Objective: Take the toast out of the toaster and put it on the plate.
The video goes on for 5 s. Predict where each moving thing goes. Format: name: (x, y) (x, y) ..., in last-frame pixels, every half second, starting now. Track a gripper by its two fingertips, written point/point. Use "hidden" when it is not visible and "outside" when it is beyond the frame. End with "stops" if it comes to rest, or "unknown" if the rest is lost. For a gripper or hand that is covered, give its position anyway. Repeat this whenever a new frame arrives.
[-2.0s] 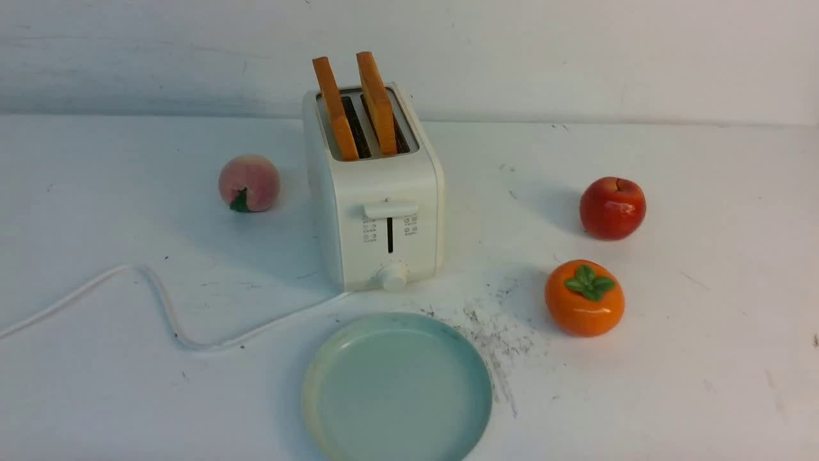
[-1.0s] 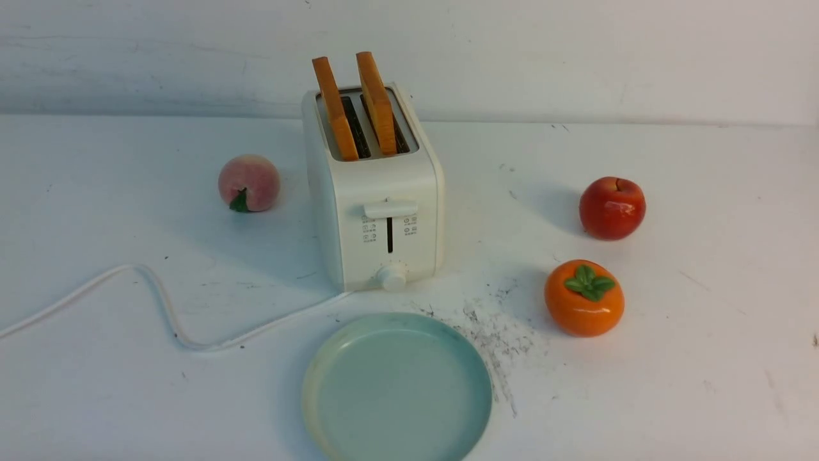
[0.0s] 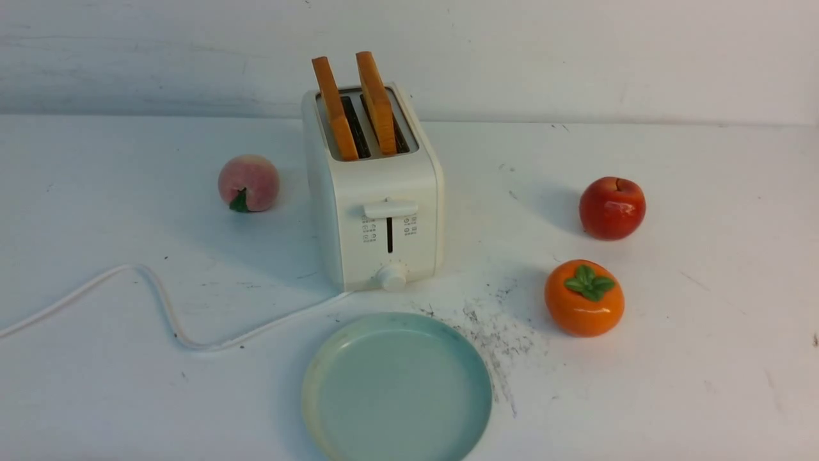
robot's left gripper: outside outside/(71, 455) (78, 457)/(58, 434) (139, 421)/(139, 421) (175, 338)/(175, 338) (138, 173)/(138, 173) (267, 128)/(270, 127) (274, 112)/(331, 117) (311, 84)/(362, 87) (314, 101)/(360, 110) (339, 115)/(352, 118)

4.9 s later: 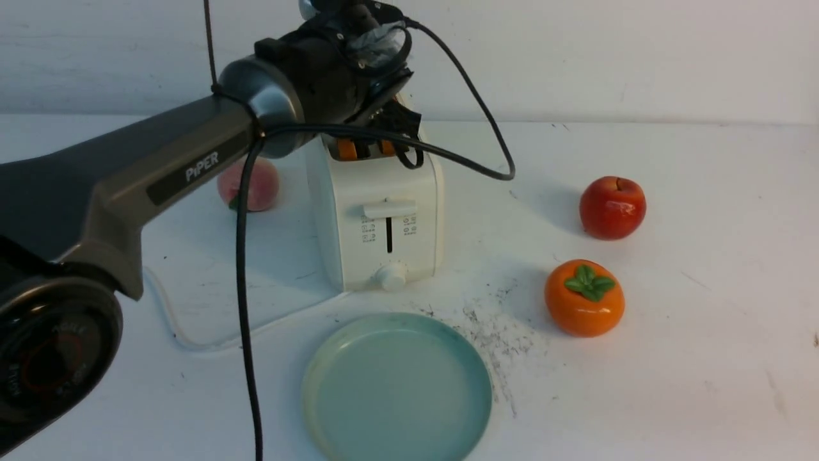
slice of toast: (337, 118) hidden (267, 297) (326, 320) (349, 314) (356, 325) (358, 327) (363, 342) (367, 362) stops
pale green plate: (397, 391) (397, 391) (397, 391) (397, 391) (397, 391) (403, 361) (404, 383) (404, 396) stops
robot's left gripper: (328, 119)/(355, 125) outside (277, 114)/(296, 113) (319, 306)/(333, 311) (360, 293)/(371, 300) (361, 311)/(371, 319) (361, 333)/(372, 342) (371, 307)/(410, 328) (377, 311)/(408, 326) (262, 219)/(262, 219) (264, 284)/(264, 284)
robot's right gripper: outside outside outside outside outside outside outside outside outside (784, 419)/(784, 419) (683, 429)/(684, 428)

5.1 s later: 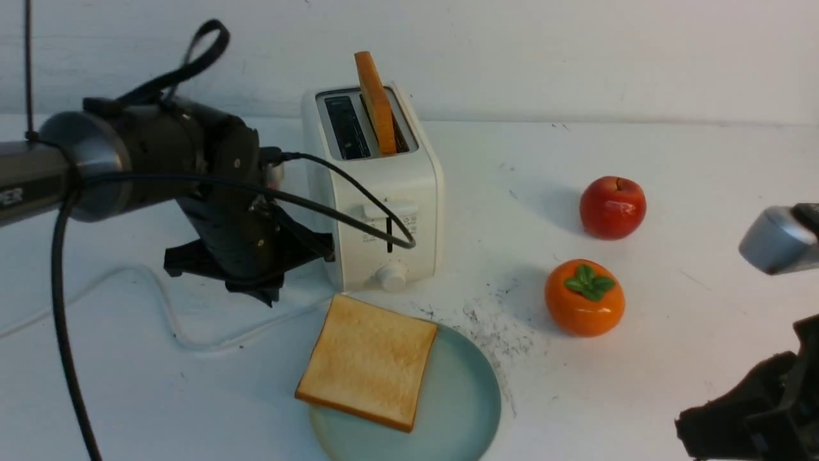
slice of toast: (367, 362) (376, 369) (387, 376) (400, 385) stops
slice of toast: (376, 113) (379, 113) (380, 113) (380, 113) (380, 113) (380, 113) (380, 113) (381, 93) (609, 5) (483, 326) (407, 370)
pale green plate: (404, 396) (408, 397) (418, 401) (433, 408) stops
robot's left gripper: (272, 294)/(272, 294) (306, 333)/(306, 333) (345, 376)/(345, 376) (240, 214)/(240, 214) (67, 216)/(67, 216) (82, 217)/(82, 217) (90, 214)/(90, 214) (90, 214)/(91, 213) (90, 214)/(92, 213) (101, 208)/(104, 206) (102, 207)/(106, 205)
robot's right gripper: (683, 435)/(684, 434) (686, 418)/(688, 417) (678, 397)/(681, 397) (666, 311)/(669, 310) (463, 184)/(466, 183) (336, 88)/(381, 70) (368, 120)/(399, 113) (383, 94)/(396, 91) outside (517, 386)/(531, 380) (405, 351)/(417, 349)

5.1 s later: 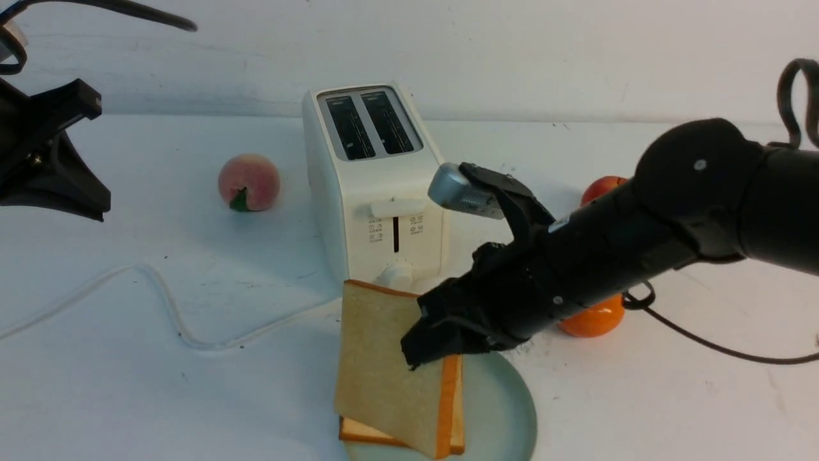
slice of toast: (398, 366) (393, 367) (407, 363) (418, 373) (430, 383) stops
robot's left gripper: (102, 207)/(107, 205) (101, 208)/(107, 205) (101, 208)/(107, 204) (99, 209)/(107, 205) (96, 211)/(105, 206) (81, 217)/(92, 213) (79, 218)/(90, 214) (63, 225)/(75, 220) (57, 227)/(70, 223) (72, 221)/(85, 216) (79, 218)/(93, 212)
robot's right gripper: (404, 352)/(416, 351) (393, 360)/(403, 359) (413, 349)/(427, 349) (426, 366)/(464, 354) (508, 278)/(559, 257) (654, 76)/(656, 75) outside outside outside outside outside

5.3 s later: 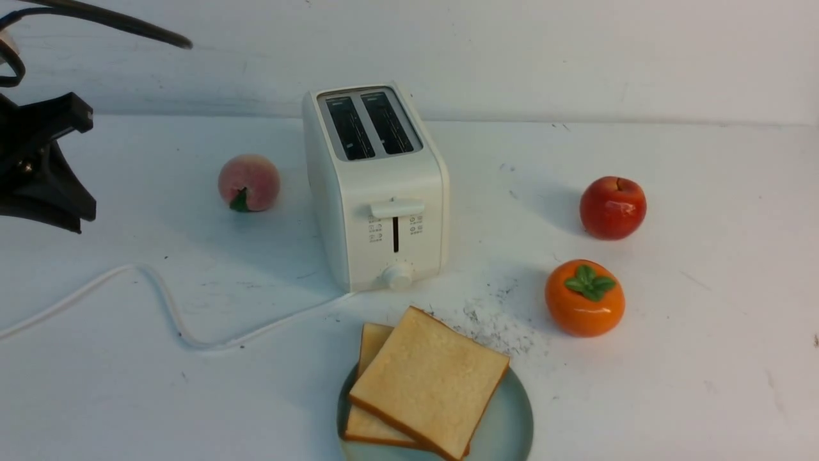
robot's left gripper: (77, 219)/(91, 213) (42, 150)/(42, 150) outside (139, 397)/(139, 397) (146, 236)/(146, 236) (65, 203)/(65, 203) outside (75, 356)/(75, 356) outside outside outside

